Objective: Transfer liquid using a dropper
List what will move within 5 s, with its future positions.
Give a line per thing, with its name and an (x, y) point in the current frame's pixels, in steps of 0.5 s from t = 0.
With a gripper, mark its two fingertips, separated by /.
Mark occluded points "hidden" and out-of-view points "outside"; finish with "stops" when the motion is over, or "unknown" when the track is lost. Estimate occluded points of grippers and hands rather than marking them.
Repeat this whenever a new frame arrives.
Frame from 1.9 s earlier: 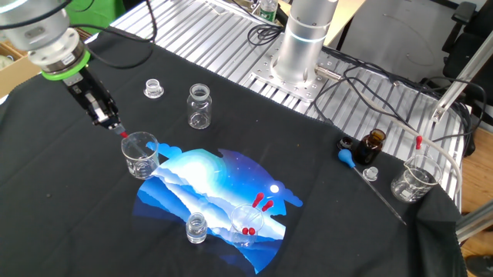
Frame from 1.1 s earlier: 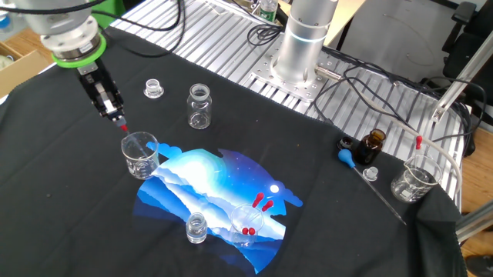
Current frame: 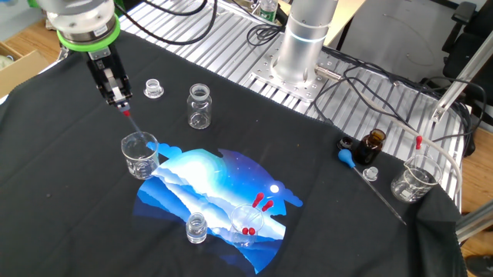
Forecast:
glass dropper with red bulb: (135, 125) (137, 122) (140, 120) (141, 120) (141, 121) (141, 121) (141, 122) (142, 122) (171, 135) (207, 151) (232, 163)
gripper: (123, 106)/(123, 106) (125, 102)/(125, 102) (129, 100)/(128, 99) (129, 101)/(129, 101) (130, 101)/(130, 101) (128, 102)/(127, 101) (130, 101)/(129, 101) (133, 104)/(133, 103) (164, 119)/(164, 119) (204, 136)/(203, 135) (230, 147)/(229, 147)

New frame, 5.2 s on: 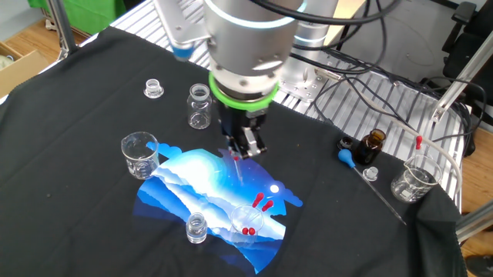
glass dropper with red bulb: (238, 167) (239, 176) (238, 176) (239, 176) (241, 180) (244, 194) (240, 209) (241, 214) (241, 221) (242, 225) (242, 225)
gripper: (236, 151)/(235, 150) (238, 162)/(238, 161) (238, 162)/(237, 161) (237, 162)/(237, 162) (243, 168)/(243, 168) (243, 186)/(243, 185) (241, 199)/(241, 198) (242, 208)/(242, 207) (245, 212)/(244, 212) (245, 217)/(245, 216) (245, 218)/(244, 218)

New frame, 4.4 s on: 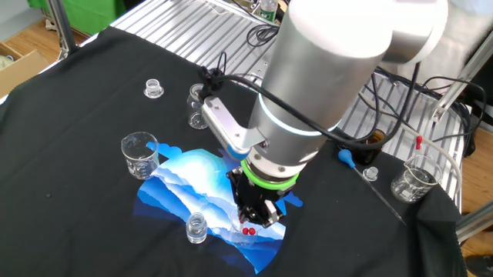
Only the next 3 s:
glass dropper with red bulb: (242, 225) (242, 225) (242, 225) (242, 227) (241, 223) (241, 219) (240, 214)
gripper: (245, 217)/(245, 216) (245, 218)/(244, 217) (244, 219)/(244, 218) (245, 219)/(244, 217) (248, 222)/(242, 214) (252, 213)/(246, 206) (246, 188)/(238, 183)

